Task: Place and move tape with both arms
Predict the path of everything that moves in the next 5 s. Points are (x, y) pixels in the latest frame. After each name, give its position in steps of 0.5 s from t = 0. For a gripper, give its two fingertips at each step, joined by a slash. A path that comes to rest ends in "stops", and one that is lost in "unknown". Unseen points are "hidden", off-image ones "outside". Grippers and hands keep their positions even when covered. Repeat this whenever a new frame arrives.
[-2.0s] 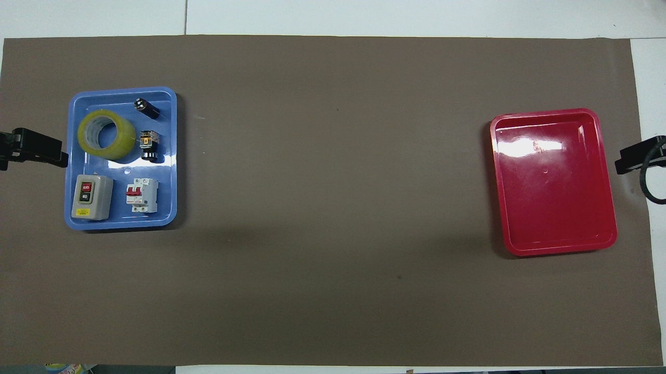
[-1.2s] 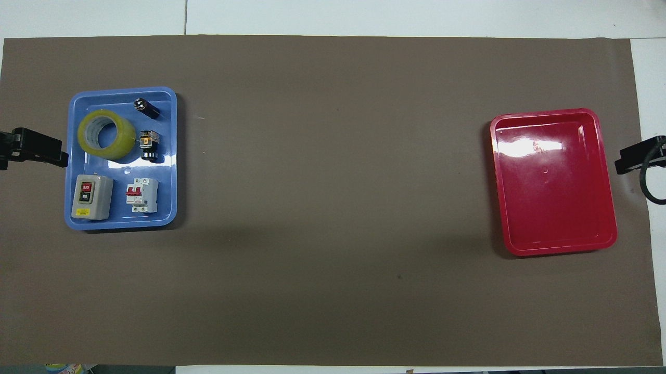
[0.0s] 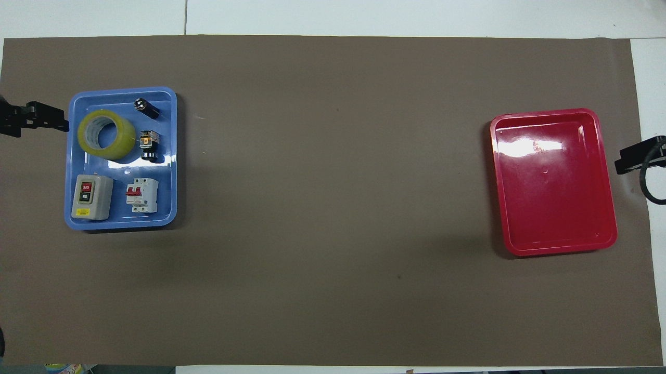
yellow tape roll: (106, 135) (106, 135) (106, 135) (107, 135) (102, 136) (124, 139) (218, 149) (301, 169) (325, 180) stops
robot's left gripper: (61, 125)/(16, 130) (84, 132)/(45, 138) (104, 138)/(69, 144) (108, 143)/(78, 147) (96, 143)/(87, 145) (80, 143)/(71, 144) (209, 151)/(200, 153) (292, 171)/(284, 173) (312, 182)/(304, 183) (310, 169)/(277, 178) (210, 159)/(166, 168)
robot's right gripper: outside/(621, 167) outside/(621, 167) outside/(621, 167) outside/(621, 167) outside/(621, 167) outside/(621, 167) outside/(621, 167) outside/(621, 167) outside/(621, 167) outside/(610, 171) (616, 164)/(558, 171)

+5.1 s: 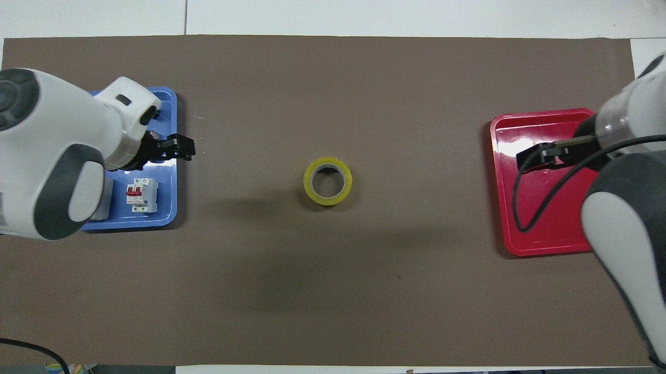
yellow tape roll: (328, 182) (328, 182) (328, 182) (328, 182) (327, 188) (358, 168) (501, 159) (553, 169) (549, 179) stops
robot's left gripper: (187, 154)/(143, 163) (93, 146)/(43, 158) (60, 160)/(6, 169) (59, 167)/(5, 174) (60, 167)/(6, 175) (55, 167)/(0, 175) (53, 164)/outside stops
robot's right gripper: (583, 161)/(527, 168) (421, 152)/(374, 151) (362, 175)/(324, 175) (365, 182)/(333, 184) (352, 186)/(343, 187) (385, 167)/(376, 167) (547, 147)/(538, 149) (593, 163)/(585, 166) (576, 170)/(568, 173) (584, 168)/(560, 176) (610, 148)/(568, 158)

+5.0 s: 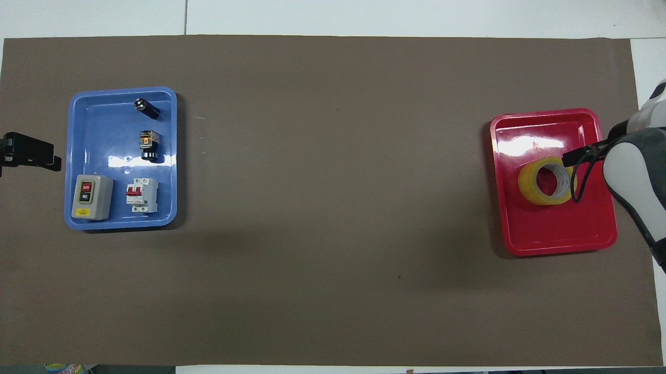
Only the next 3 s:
robot's right gripper: (609, 150)/(568, 160) outside/(616, 139) outside/(648, 161) outside/(642, 176) outside/(641, 181) outside/(649, 167) outside/(641, 167)

